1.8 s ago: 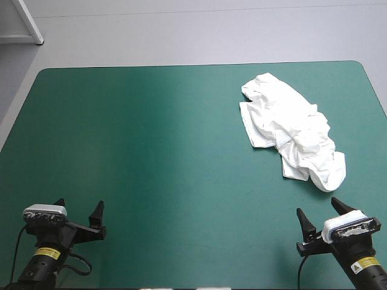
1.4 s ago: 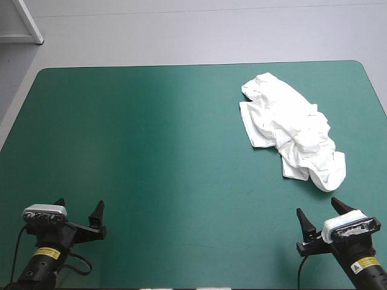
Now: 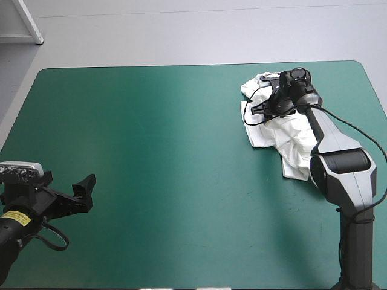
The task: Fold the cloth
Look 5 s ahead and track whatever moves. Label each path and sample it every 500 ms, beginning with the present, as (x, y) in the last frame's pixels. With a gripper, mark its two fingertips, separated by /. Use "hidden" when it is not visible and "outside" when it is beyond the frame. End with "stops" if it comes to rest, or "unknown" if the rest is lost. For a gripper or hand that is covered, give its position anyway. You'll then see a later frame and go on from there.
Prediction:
white T-shirt: (294, 130) (252, 133) (197, 157) (172, 170) stops
left gripper: (49, 172)/(93, 175) (32, 167)/(79, 170) (16, 168)/(66, 171) (11, 172)/(62, 177) (13, 178)/(64, 184) (31, 181)/(71, 184) (56, 171)/(87, 170) (73, 178)/(96, 176) (87, 187)/(101, 186) (93, 189)/(99, 189) (94, 189)/(98, 189)
right gripper: (269, 115)/(274, 112) (214, 126)/(217, 123) (154, 161)/(156, 158) (141, 176)/(144, 161) (201, 177)/(209, 157) (256, 191)/(263, 170) (269, 203)/(274, 181) (273, 193)/(278, 173) (269, 181)/(274, 163) (255, 175)/(259, 166) (252, 165)/(254, 162)

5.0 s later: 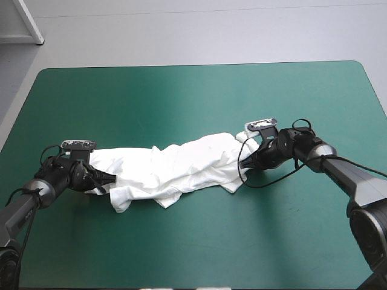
white T-shirt: (172, 169) (178, 164) (189, 152) (190, 166) (194, 165) stops
left gripper: (94, 189)/(98, 189) (79, 163)/(83, 163) outside outside (92, 106)/(97, 106) (100, 122)/(108, 122) (83, 149)/(105, 151) (74, 170)/(100, 172) (69, 190)/(93, 190) (70, 195)/(88, 194) (77, 193)/(85, 192)
right gripper: (252, 164)/(254, 161) (266, 125)/(268, 121) outside (356, 55)/(360, 50) (261, 68)/(264, 65) (250, 94)/(257, 90) (268, 119)/(286, 108) (278, 154)/(296, 138) (285, 192)/(299, 173) (288, 206)/(298, 186) (285, 208)/(292, 193)

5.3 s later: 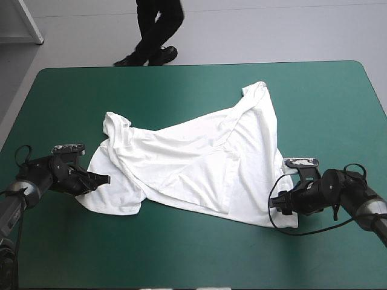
white T-shirt: (196, 166) (192, 153) (157, 131) (226, 145) (188, 141) (187, 145) (188, 149) (189, 153) stops
left gripper: (80, 192)/(83, 192) (65, 156)/(70, 156) outside outside (17, 41)/(23, 41) (42, 57)/(55, 57) (69, 74)/(88, 74) (88, 95)/(113, 95) (73, 142)/(100, 143) (69, 194)/(95, 192) (87, 197)/(104, 193)
right gripper: (282, 212)/(288, 200) (282, 157)/(284, 153) (316, 43)/(318, 37) outside (331, 16)/(334, 12) (312, 37)/(320, 30) (293, 59)/(304, 48) (280, 83)/(293, 68) (295, 118)/(305, 100) (302, 153)/(309, 134) (312, 157)/(314, 137)

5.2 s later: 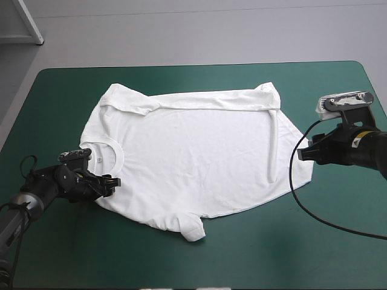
white T-shirt: (189, 153) (186, 154) (140, 165) (110, 172) (105, 172) stops
left gripper: (92, 198)/(107, 193) (88, 192)/(92, 191) (29, 176)/(33, 176) (1, 171)/(4, 171) outside outside outside (183, 210)/(198, 217) (186, 210)/(196, 215) (188, 211)/(194, 213) (189, 211)/(193, 212)
right gripper: (314, 159)/(316, 138) (314, 160)/(317, 139) (303, 166)/(311, 144) (289, 174)/(298, 153) (279, 182)/(287, 160) (275, 179)/(282, 157) (274, 168)/(281, 146) (274, 156)/(281, 135) (252, 141)/(259, 122) (229, 126)/(236, 110) (215, 126)/(220, 117)

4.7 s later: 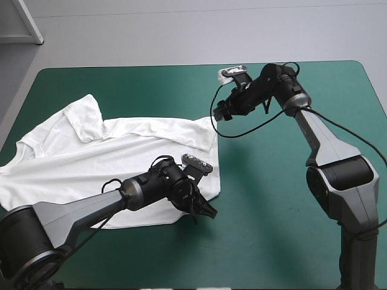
white T-shirt: (105, 172) (105, 172) (129, 155) (159, 138) (187, 126) (211, 117) (203, 129) (197, 145) (198, 159) stops
left gripper: (189, 211)/(193, 212) (189, 211)/(193, 213) (181, 191)/(184, 193) (131, 138)/(136, 139) (63, 72)/(69, 73) (8, 14)/(15, 15) (75, 31)/(80, 32) (126, 55)/(129, 56) (121, 81)/(140, 86) (106, 106)/(132, 109) (110, 149)/(134, 153)
right gripper: (221, 120)/(227, 106) (211, 129)/(215, 123) (226, 95)/(228, 92) outside outside outside outside (262, 41)/(265, 38) (258, 75)/(271, 61) (278, 112)/(289, 95) (279, 150)/(289, 132)

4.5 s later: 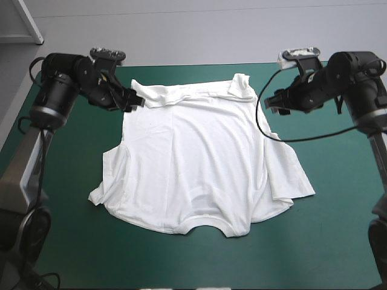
white T-shirt: (198, 159) (198, 159) (198, 159) (198, 159) (198, 159) (198, 159) (195, 141) (190, 101) (195, 103) (197, 115) (208, 117)
left gripper: (106, 107)/(132, 110) (110, 150)/(134, 154) (114, 192)/(136, 198) (118, 216)/(136, 222) (121, 216)/(133, 220) (124, 216)/(131, 218) (111, 162)/(115, 163) (60, 68)/(66, 69) outside (27, 7)/(33, 8) (76, 28)/(81, 29)
right gripper: (278, 113)/(289, 95) (279, 151)/(289, 133) (280, 189)/(289, 171) (279, 209)/(287, 193) (278, 206)/(284, 195) (277, 203)/(280, 197) (282, 156)/(285, 153) (319, 60)/(322, 54) (380, 16)/(383, 11) (362, 8)/(366, 3) (309, 19)/(312, 15)

